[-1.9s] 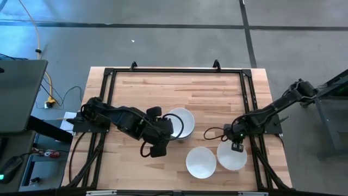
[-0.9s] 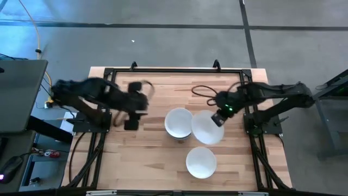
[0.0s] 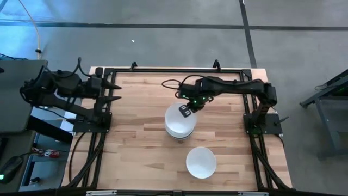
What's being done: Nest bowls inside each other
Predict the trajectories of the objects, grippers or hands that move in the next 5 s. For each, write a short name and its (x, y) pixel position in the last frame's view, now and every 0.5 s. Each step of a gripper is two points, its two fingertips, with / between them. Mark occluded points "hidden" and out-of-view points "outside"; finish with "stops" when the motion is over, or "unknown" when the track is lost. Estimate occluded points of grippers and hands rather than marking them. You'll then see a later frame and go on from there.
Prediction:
white bowl: (181, 119) (180, 120) (180, 126) (178, 126) stops
robot's left gripper: (122, 89)/(122, 97) (121, 88)/(121, 96) (121, 88)/(121, 96) (122, 88)/(122, 96) (125, 91)/(125, 99) (126, 92)/(125, 100) (126, 92)/(125, 100) (126, 92)/(125, 100) (126, 92)/(125, 100) (129, 99)/(128, 107) (153, 120)/(151, 127)
robot's right gripper: (192, 111)/(192, 111) (191, 113)/(191, 113) (191, 118)/(191, 118) (186, 117)/(188, 116) (187, 118)/(188, 117) (187, 118)/(188, 117) (188, 117)/(188, 117) (187, 117)/(187, 117) (188, 118)/(188, 118) (180, 117)/(180, 117) (171, 119)/(171, 119)

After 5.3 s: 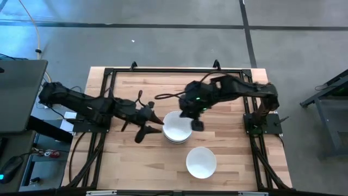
white bowl: (201, 162) (201, 162) (201, 162) (201, 162) (201, 162) (201, 162) (201, 162) (203, 162) (205, 162) (206, 158) (201, 139)
robot's left gripper: (164, 125)/(162, 132) (172, 140)/(171, 147) (164, 150)/(163, 157) (157, 149)/(156, 156) (151, 147)/(151, 154) (151, 147)/(151, 154) (150, 147)/(150, 155) (150, 147)/(150, 154) (150, 147)/(150, 154) (150, 147)/(149, 154) (145, 138)/(145, 145)
robot's right gripper: (180, 117)/(180, 117) (211, 90)/(211, 90) (216, 115)/(216, 115) (213, 138)/(213, 138) (212, 149)/(212, 146) (211, 150)/(212, 147) (210, 150)/(212, 147) (209, 155)/(210, 152) (210, 155)/(210, 154) (215, 149)/(215, 149) (217, 128)/(217, 128)

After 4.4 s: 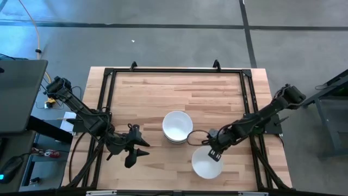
white bowl: (207, 162) (202, 143) (196, 124) (182, 123) (178, 124) (177, 127) stops
robot's left gripper: (150, 147)/(149, 154) (145, 140)/(146, 147) (142, 132)/(143, 139) (139, 130)/(140, 136) (137, 128)/(139, 135) (137, 128)/(139, 134) (137, 127)/(139, 134) (137, 127)/(139, 134) (139, 120)/(141, 126) (142, 112)/(145, 119) (132, 92)/(135, 100)
robot's right gripper: (214, 151)/(214, 151) (218, 134)/(218, 134) (205, 113)/(205, 113) (189, 111)/(189, 111) (185, 111)/(185, 111) (184, 115)/(184, 115) (185, 115)/(185, 115) (184, 117)/(185, 115) (180, 116)/(182, 111) (176, 115)/(177, 108) (183, 103)/(184, 96)

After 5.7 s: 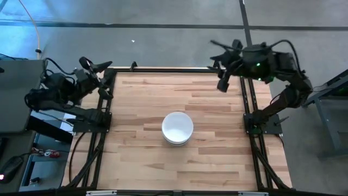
robot's left gripper: (113, 62)/(118, 69) (123, 69)/(126, 77) (131, 80)/(133, 87) (138, 85)/(139, 91) stops
robot's right gripper: (207, 68)/(210, 60) (218, 62)/(220, 54) (225, 70)/(226, 62) (232, 78)/(234, 71) (226, 86)/(227, 80) (222, 99)/(222, 95) (223, 100)/(224, 95) (225, 88)/(227, 84) (228, 81)/(231, 78) (222, 93)/(224, 89) (221, 99)/(222, 95)

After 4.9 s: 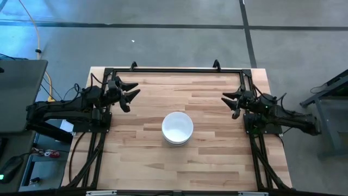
robot's left gripper: (139, 84)/(140, 90) (138, 83)/(140, 89) (138, 83)/(140, 89) (139, 84)/(141, 90) (143, 93)/(143, 99) (140, 94)/(141, 100) (137, 95)/(138, 101) (137, 96)/(138, 103) (144, 106)/(144, 111) (132, 99)/(132, 105) (129, 100)/(130, 106)
robot's right gripper: (221, 98)/(222, 94) (220, 103)/(221, 99) (218, 106)/(218, 102) (219, 108)/(220, 103) (219, 112)/(219, 107) (220, 110)/(220, 105) (220, 110)/(220, 106) (220, 112)/(220, 107) (217, 116)/(217, 112) (219, 115)/(219, 110) (221, 114)/(220, 110)

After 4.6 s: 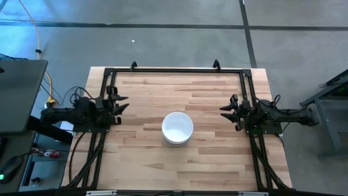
robot's left gripper: (129, 99)/(130, 104) (130, 101)/(130, 107) (131, 104)/(131, 110) (133, 101)/(134, 106) (136, 103)/(137, 108) (137, 107)/(137, 112) (136, 99)/(137, 103) (136, 101)/(137, 106) (137, 107)/(137, 112) stops

